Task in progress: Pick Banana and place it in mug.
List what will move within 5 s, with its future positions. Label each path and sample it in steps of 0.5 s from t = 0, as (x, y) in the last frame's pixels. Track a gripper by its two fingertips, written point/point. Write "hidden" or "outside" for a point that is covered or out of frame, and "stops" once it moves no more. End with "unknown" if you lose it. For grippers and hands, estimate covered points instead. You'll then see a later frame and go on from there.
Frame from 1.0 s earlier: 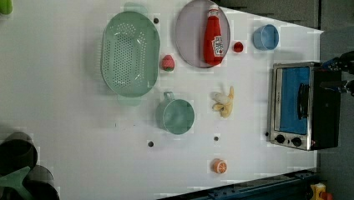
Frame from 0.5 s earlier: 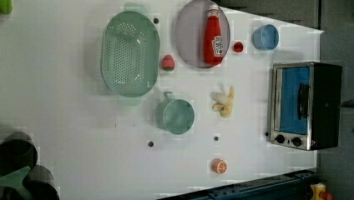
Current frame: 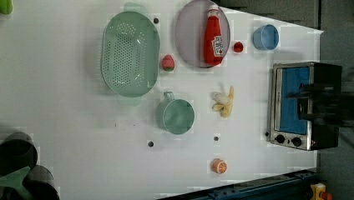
peeled toy banana: (224, 103) (224, 103) (224, 103) (223, 104) (225, 106) (243, 106) (268, 104) (236, 123) (205, 126) (183, 118) (176, 115)
black robot gripper: (287, 95)/(301, 117) (243, 108)/(259, 119) (222, 110)/(235, 114) (221, 101)/(227, 103) (223, 103)/(228, 104) (240, 103)/(245, 104) (264, 100)/(269, 102) (233, 118)/(238, 120) (202, 120)/(207, 123) (185, 118)/(198, 125) (185, 116)/(206, 128)

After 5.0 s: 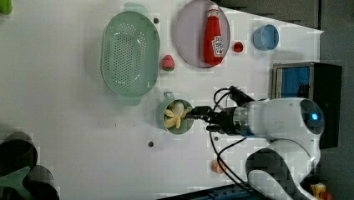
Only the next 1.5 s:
black robot gripper: (185, 115)/(206, 128) (246, 87)/(261, 107) (337, 82)/(342, 109) outside

